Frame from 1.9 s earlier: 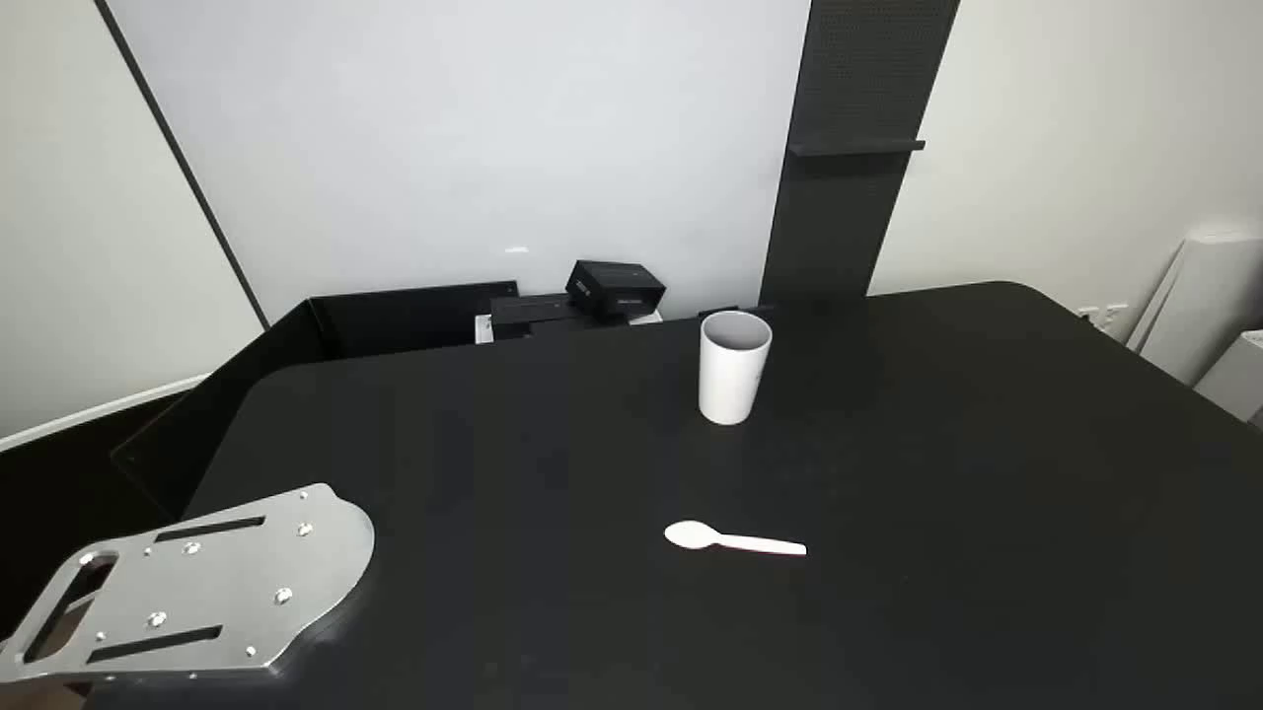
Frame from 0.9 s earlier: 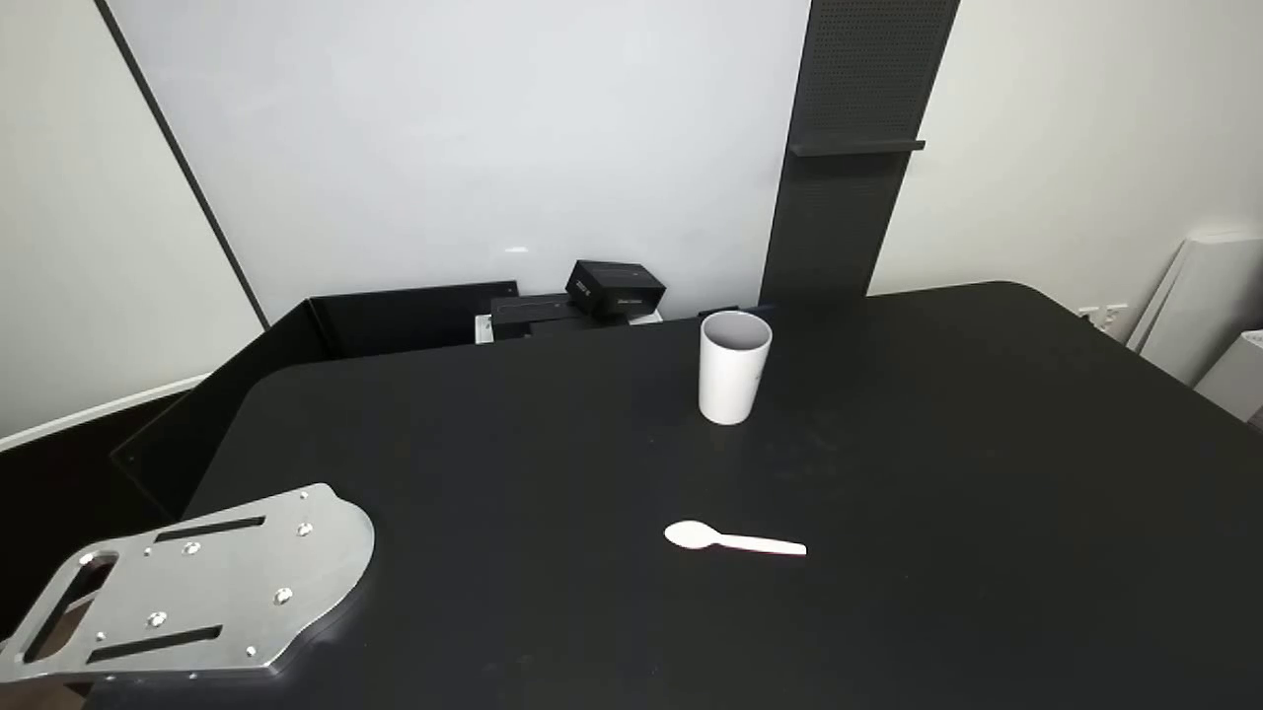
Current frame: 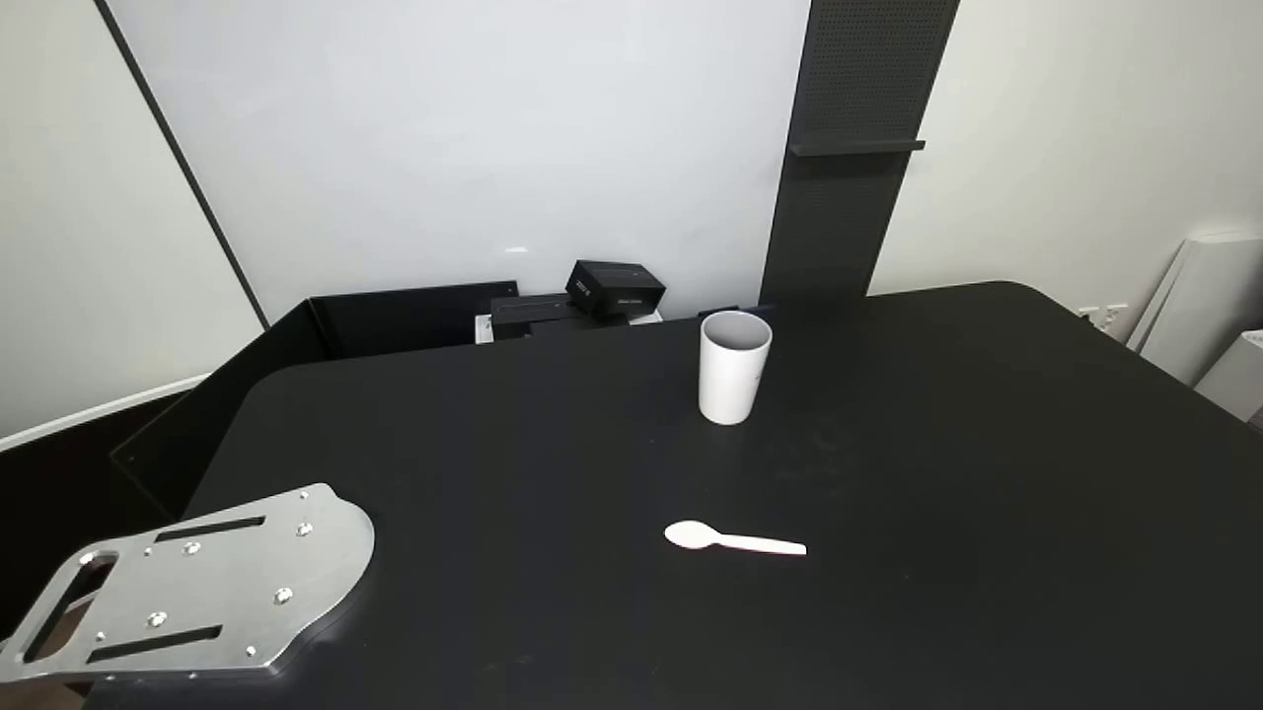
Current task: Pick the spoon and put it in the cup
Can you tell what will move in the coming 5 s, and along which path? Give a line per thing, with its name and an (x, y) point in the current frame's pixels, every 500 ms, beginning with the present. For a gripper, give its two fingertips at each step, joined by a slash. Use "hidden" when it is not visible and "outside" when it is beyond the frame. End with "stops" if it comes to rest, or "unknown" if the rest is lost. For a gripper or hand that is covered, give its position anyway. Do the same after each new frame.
black robot gripper: outside (1072, 270)/(1083, 223) (959, 323)/(951, 268) (858, 368)/(834, 303) (827, 389)/(801, 319) (828, 390)/(801, 321) (817, 400)/(789, 327) (792, 441)/(765, 362) (780, 483)/(760, 400) (742, 489)/(730, 410) (727, 522)/(719, 445)

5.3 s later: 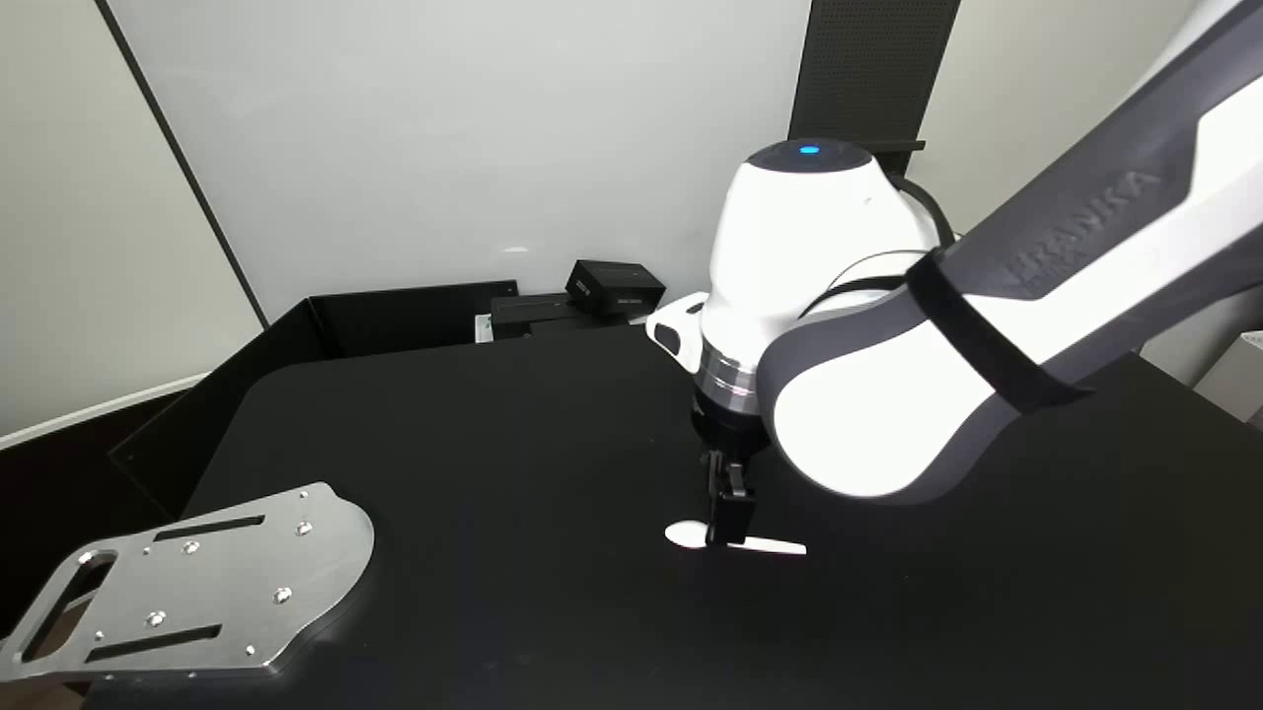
white plastic spoon: (734, 540) (734, 540) (734, 540) (734, 540) (736, 536) (728, 445) (720, 354) (723, 282) (747, 245) (748, 250) (735, 254)
black robot gripper: (718, 546)/(712, 469) (724, 572)/(716, 499) (722, 582)/(716, 511) (716, 559)/(714, 527) (716, 546)/(716, 532) (705, 452)/(705, 439) (693, 357)/(694, 345) (694, 279)/(696, 268) (723, 235)/(725, 224) (725, 236)/(728, 227) (711, 240)/(715, 230)

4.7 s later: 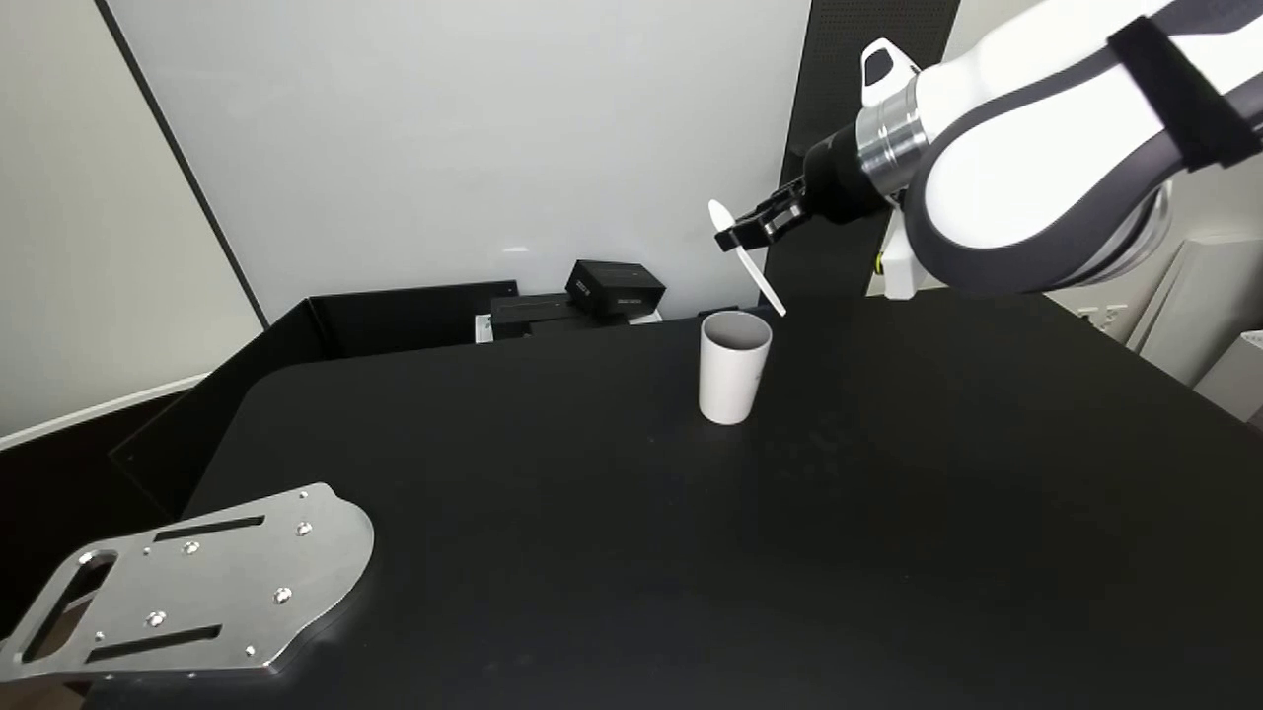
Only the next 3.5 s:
white plastic spoon: (746, 256) (729, 253) (718, 261) (717, 284) (728, 320) (739, 355) stops
black robot gripper: (722, 243)/(726, 233) (706, 239)/(710, 229) (696, 246)/(700, 238) (694, 269)/(699, 261) (692, 278)/(700, 269) (689, 287)/(701, 278) (726, 276)/(744, 258) (765, 263)/(790, 236)

